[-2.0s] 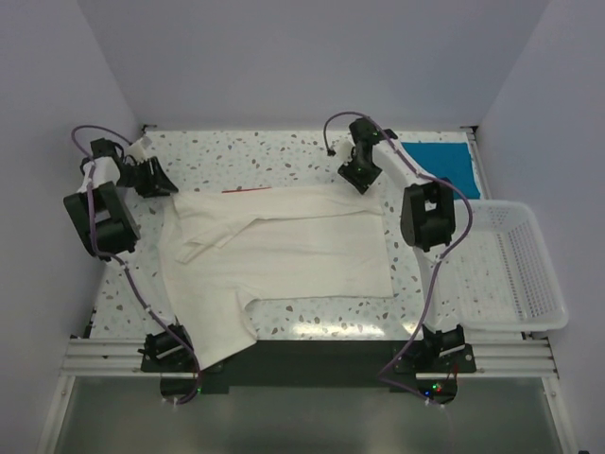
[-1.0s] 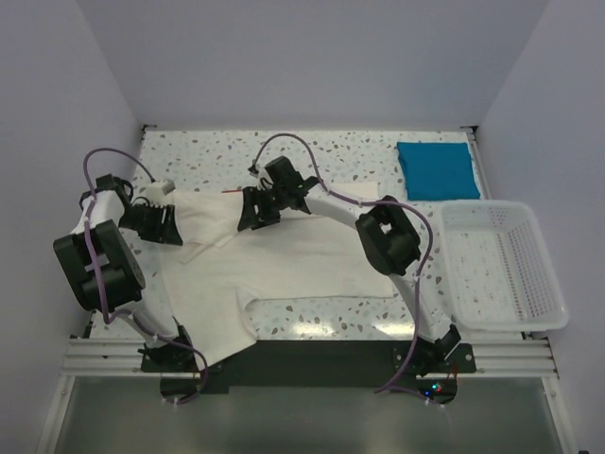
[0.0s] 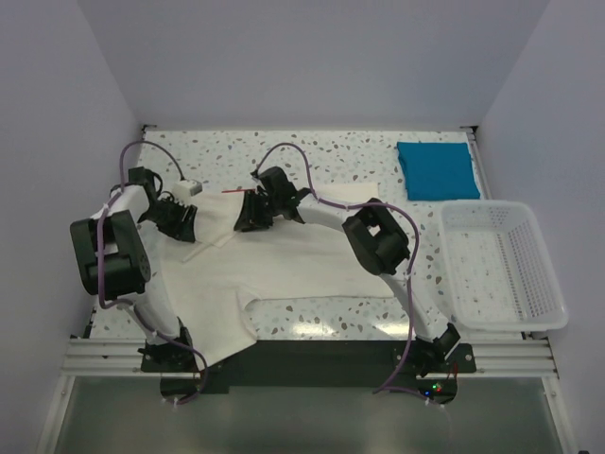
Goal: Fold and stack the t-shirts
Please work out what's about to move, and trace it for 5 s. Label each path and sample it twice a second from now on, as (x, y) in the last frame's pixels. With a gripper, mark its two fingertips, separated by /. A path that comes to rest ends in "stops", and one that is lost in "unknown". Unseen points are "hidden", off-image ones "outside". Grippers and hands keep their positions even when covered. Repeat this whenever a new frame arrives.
robot's left gripper: (185, 235)/(195, 240) (198, 242)/(198, 242) (208, 247)/(208, 247) (220, 253)/(220, 253) (227, 258)/(227, 258) (233, 263)/(233, 263) (213, 222)/(217, 225) (164, 193)/(175, 193) (165, 198)/(176, 197) (177, 201)/(181, 200) (172, 186)/(172, 186)
robot's right gripper: (235, 229)/(242, 230) (241, 228)/(241, 228) (249, 226)/(249, 226) (254, 226)/(254, 226) (259, 229)/(259, 229) (262, 234)/(262, 234) (263, 235)/(270, 235) (313, 197)/(320, 192) (371, 199)/(378, 195) (370, 198)/(376, 195) (372, 193)/(376, 190)

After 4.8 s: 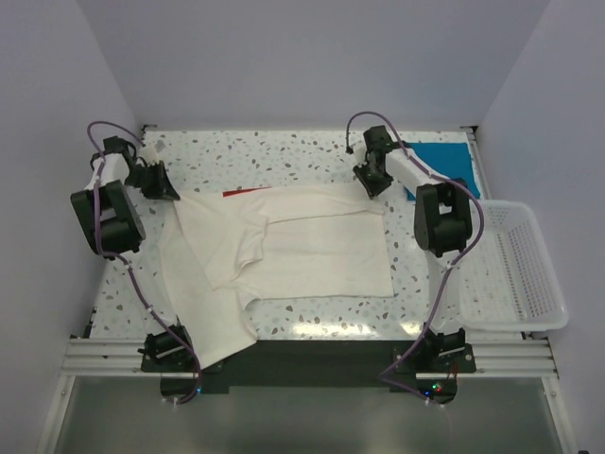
white t-shirt with red print: (265, 255) (263, 246) (262, 237) (262, 236) (261, 232) (261, 227) stops
robot's left gripper: (179, 198)/(179, 198) (174, 186)/(174, 186) (167, 172)/(173, 171) (166, 159)/(169, 159) (181, 189)/(184, 189) (172, 176)/(188, 178) (177, 241)/(186, 254) (178, 272)/(186, 285) (176, 269)/(184, 283) (183, 275)/(187, 288) (184, 285)/(185, 290)
robot's right gripper: (371, 197)/(376, 195) (371, 191)/(375, 188) (368, 182)/(373, 178) (362, 178)/(367, 174) (363, 181)/(366, 178) (354, 176)/(369, 159) (372, 239)/(376, 222) (379, 261)/(381, 249) (379, 265)/(380, 256) (380, 258)/(380, 258) (380, 258)/(380, 258)

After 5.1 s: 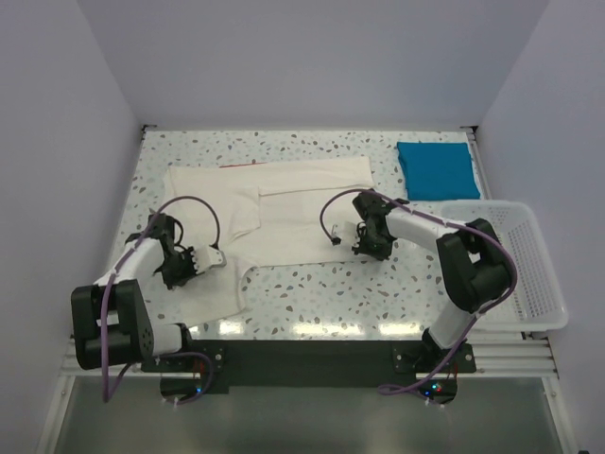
white t-shirt with red print: (261, 224) (263, 221) (265, 218) (266, 215) (266, 212) stops
robot's left gripper: (183, 284)/(184, 284) (177, 273)/(177, 273) (167, 254)/(167, 254) (167, 217)/(167, 217) (169, 214)/(169, 214) (171, 213)/(171, 213) (174, 214)/(174, 214) (177, 209)/(177, 209) (168, 197)/(174, 203) (152, 239)/(160, 241) (157, 245)/(166, 247)
robot's right gripper: (380, 258)/(380, 258) (385, 255)/(385, 255) (390, 255)/(390, 255) (381, 221)/(381, 221) (377, 208)/(377, 208) (375, 202)/(375, 202) (375, 201)/(375, 201) (376, 202)/(376, 202) (379, 208)/(380, 198) (385, 221)/(392, 217) (376, 221)/(383, 220)

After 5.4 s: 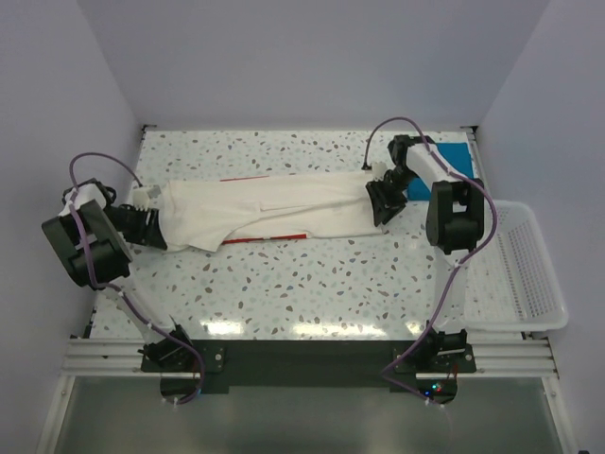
white t-shirt with red print: (268, 209) (268, 209) (268, 209) (269, 209) (274, 214) (277, 219) (277, 219) (277, 219) (271, 224) (270, 227) (276, 222)
robot's left gripper: (159, 245)/(168, 247) (169, 244)/(173, 245) (170, 244)/(174, 245) (170, 239)/(170, 239) (166, 239)/(166, 239) (170, 251)/(172, 251) (154, 229)/(163, 230) (172, 243)/(180, 243) (168, 235)/(177, 234) (165, 232)/(175, 231) (163, 233)/(172, 232)
robot's right gripper: (376, 225)/(382, 223) (376, 226)/(380, 225) (375, 230)/(380, 229) (379, 230)/(379, 230) (389, 231)/(389, 231) (391, 243)/(394, 241) (374, 209)/(383, 205) (276, 237)/(285, 233) (222, 251)/(235, 250) (225, 252)/(237, 253) (260, 239)/(270, 236)

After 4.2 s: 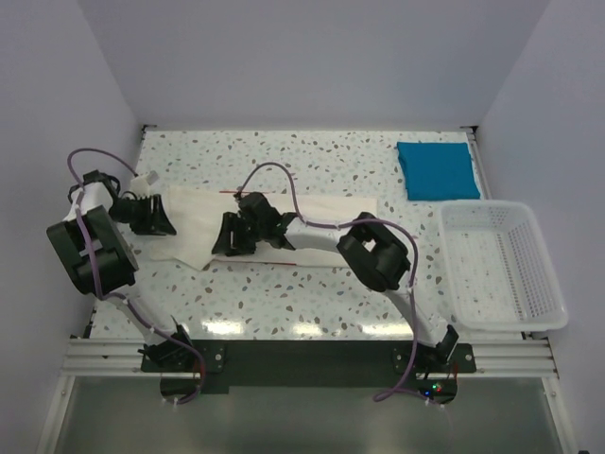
white t-shirt with red print: (267, 229) (273, 225) (279, 220) stops
robot's left gripper: (167, 233)/(176, 232) (164, 233)/(174, 232) (165, 233)/(171, 233) (172, 243)/(179, 242) (176, 250)/(183, 248) (174, 247)/(182, 246) (169, 241)/(178, 239) (170, 241)/(180, 239) (172, 232)/(182, 229) (186, 246)/(195, 240) (189, 246)/(197, 242)
robot's right gripper: (213, 253)/(226, 254) (248, 242)/(258, 241) (265, 241)/(275, 238) (241, 256)/(252, 257) (225, 258)/(235, 263) (225, 263)/(226, 263) (225, 252)/(225, 252) (224, 235)/(224, 235) (227, 231)/(227, 231) (234, 223)/(234, 223) (234, 223)/(234, 223)

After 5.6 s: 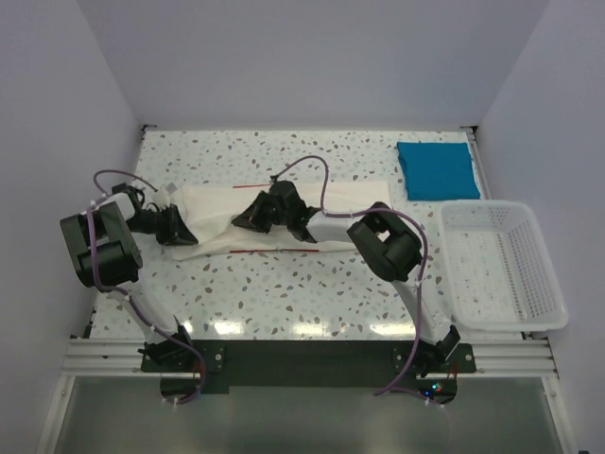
white t-shirt with red print: (282, 219) (282, 219) (282, 219) (282, 219) (282, 219) (282, 219) (280, 212) (278, 203) (277, 199) (276, 217) (276, 228)
robot's left gripper: (196, 241)/(198, 241) (197, 208)/(197, 208) (199, 204)/(199, 204) (190, 216)/(190, 216) (188, 229)/(191, 226) (195, 207)/(198, 206) (206, 213)/(209, 213) (212, 156)/(218, 156) (191, 116)/(201, 118) (211, 166)/(218, 167) (242, 167)/(246, 167)
robot's right gripper: (234, 223)/(234, 223) (232, 198)/(232, 198) (238, 208)/(238, 208) (244, 226)/(244, 226) (245, 234)/(256, 240) (266, 196)/(270, 195) (287, 200)/(289, 198) (338, 213)/(339, 211) (346, 243)/(346, 242) (306, 303)/(306, 301) (324, 254)/(324, 253)

